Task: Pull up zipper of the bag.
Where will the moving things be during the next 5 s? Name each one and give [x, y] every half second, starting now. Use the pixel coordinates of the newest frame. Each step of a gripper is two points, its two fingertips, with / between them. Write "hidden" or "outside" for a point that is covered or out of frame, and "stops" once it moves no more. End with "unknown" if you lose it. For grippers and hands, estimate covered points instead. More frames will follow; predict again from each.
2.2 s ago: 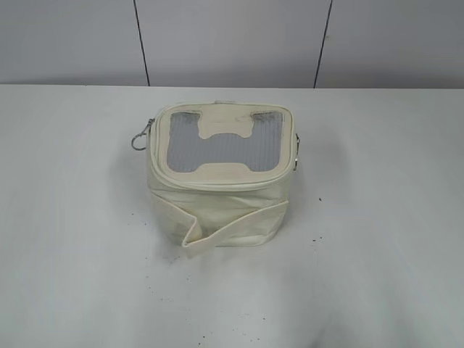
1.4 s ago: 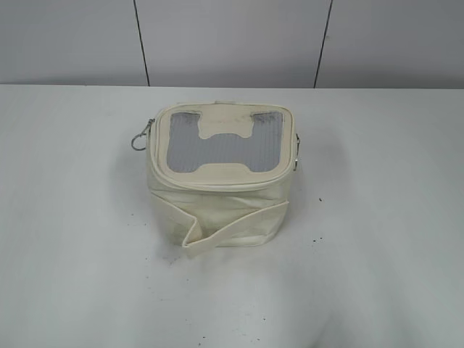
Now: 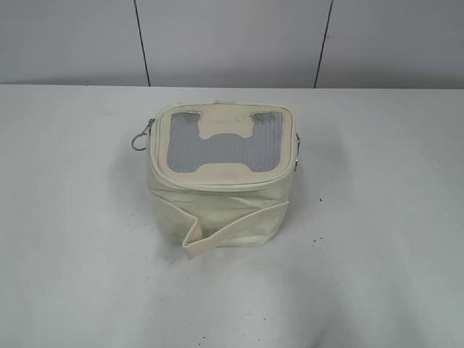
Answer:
metal ring zipper pull: [142, 136] [142, 136] [142, 136] [142, 136] [142, 136] [142, 135] [139, 131] [139, 129] [142, 130] [151, 131] [154, 133]
robot's left gripper: outside outside [28, 117]/[49, 112] [84, 112]/[99, 111] [102, 131]/[116, 133] [104, 138]/[118, 140] [96, 128]/[116, 135] [109, 114]/[122, 136] [126, 110]/[141, 131] [142, 124]/[163, 135] [148, 132]/[159, 138]
robot's right gripper: outside outside [402, 79]/[446, 59] [280, 65]/[300, 44] [187, 80]/[202, 63] [184, 112]/[198, 98] [187, 118]/[195, 111] [191, 121]/[193, 120] stops

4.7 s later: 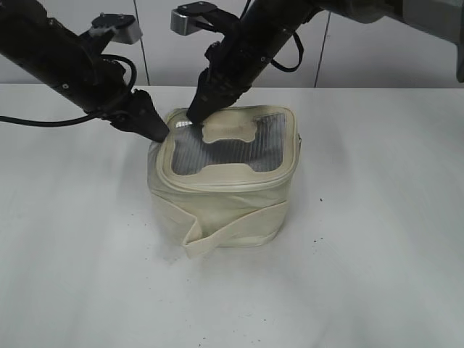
cream bag with mesh lid: [223, 177] [223, 177] [223, 177] [224, 177] [226, 177] [237, 178] [238, 178] [233, 178] stops
metal ring zipper pull: [155, 131] [153, 134] [146, 141] [148, 168] [160, 200] [229, 215] [245, 212] [238, 212] [231, 212] stops
robot's left gripper: [143, 127]/[162, 136] [148, 135]/[159, 140] [138, 151]/[147, 157] [133, 168]/[142, 173] [154, 224]/[165, 230] [241, 236]/[255, 246] [264, 219]/[280, 226] [255, 194]/[278, 208] [191, 97]/[221, 107] [200, 70]/[227, 75] [235, 86]/[258, 90]
robot's right gripper: [192, 121]/[193, 121] [193, 122]/[194, 121] [196, 122]/[197, 122] [198, 116]/[199, 116] [199, 116]/[200, 116] [198, 117]/[199, 117] [197, 117]/[199, 117] [194, 114]/[211, 106] [236, 62]/[261, 54] [298, 32]/[327, 29] [347, 94]/[377, 90]

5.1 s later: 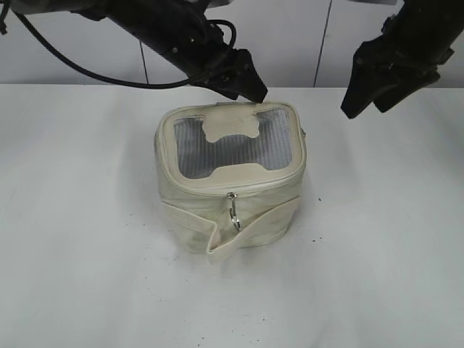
metal ring zipper pull: [234, 213] [234, 213] [233, 213] [233, 213] [233, 214] [233, 216] [232, 215] [222, 218] [225, 220] [228, 218] [229, 218]
metal ring zipper pull: [304, 145] [304, 147] [304, 150] [306, 152] [311, 154] [321, 175] [272, 204] [231, 219] [238, 221] [255, 216] [253, 217]
robot's left gripper: [241, 93]/[263, 96] [250, 115]/[263, 117] [257, 119]/[258, 119] [257, 119]/[259, 119] [257, 119]/[259, 119] [258, 119]/[259, 119] [258, 119]/[259, 119] [259, 121]/[261, 121] [251, 109]/[262, 110] [179, 56]/[196, 62] outside
robot's right gripper: [346, 112]/[375, 108] [342, 177]/[367, 169] [306, 168]/[323, 157] [292, 159]/[303, 151] [310, 158]/[310, 158] [339, 183]/[339, 183] [276, 231]/[276, 231] [216, 233]/[216, 233] [225, 173]/[266, 165] [364, 166]/[410, 161] outside

